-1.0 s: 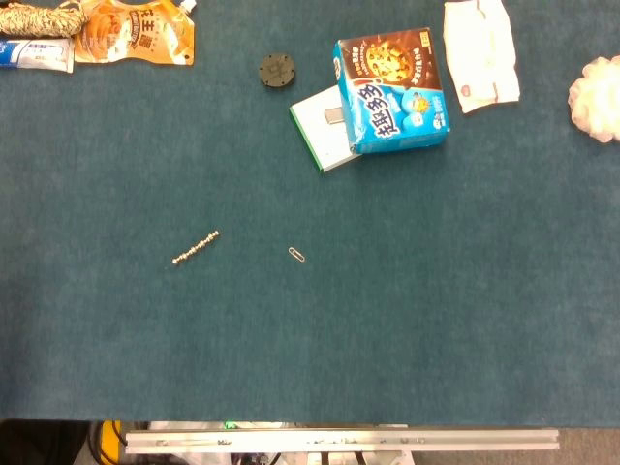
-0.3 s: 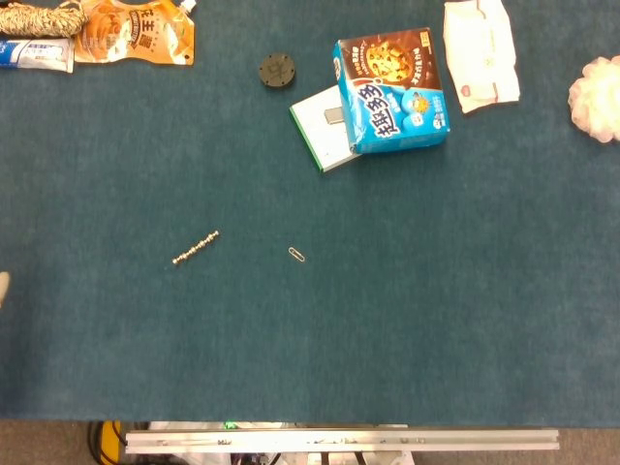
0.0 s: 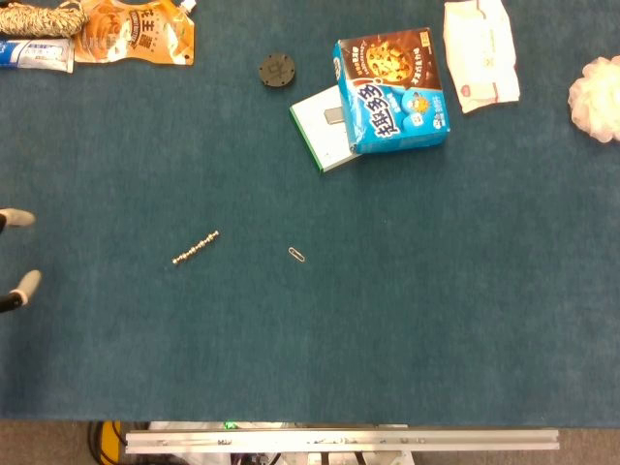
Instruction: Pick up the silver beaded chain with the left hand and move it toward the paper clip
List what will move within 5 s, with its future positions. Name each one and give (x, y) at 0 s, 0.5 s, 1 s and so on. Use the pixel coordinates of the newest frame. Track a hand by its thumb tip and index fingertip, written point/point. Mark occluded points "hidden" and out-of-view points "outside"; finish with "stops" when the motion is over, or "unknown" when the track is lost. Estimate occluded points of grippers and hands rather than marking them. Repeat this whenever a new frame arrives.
silver beaded chain: (196, 247) (196, 247) (196, 247) (196, 247) (194, 246) (189, 239) (185, 229) stops
left robot hand: (37, 273)/(33, 219) (106, 287)/(112, 232) (160, 277)/(169, 237) (187, 270)/(185, 239) (187, 259)/(183, 231) (173, 242)/(171, 216) (175, 232)/(173, 208) (189, 241)/(188, 222) (194, 236)/(193, 223) (196, 236)/(195, 225) (202, 235)/(201, 227)

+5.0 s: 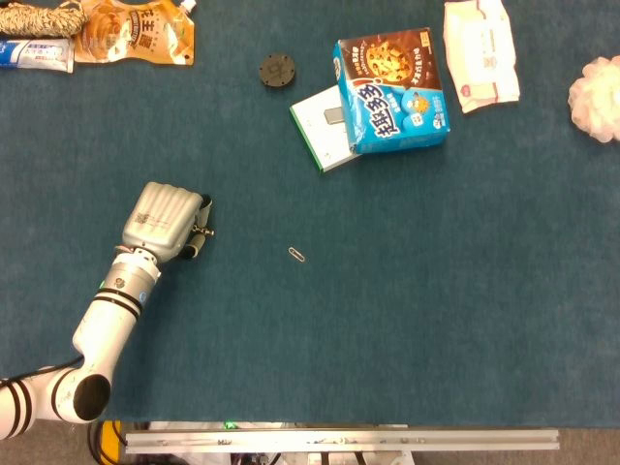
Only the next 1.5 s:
silver beaded chain: (188, 228) (184, 230) (190, 227) (228, 233)
left robot hand: (202, 235)/(201, 227) (199, 233)/(196, 226) (205, 230)/(203, 222) (245, 237)/(243, 228)

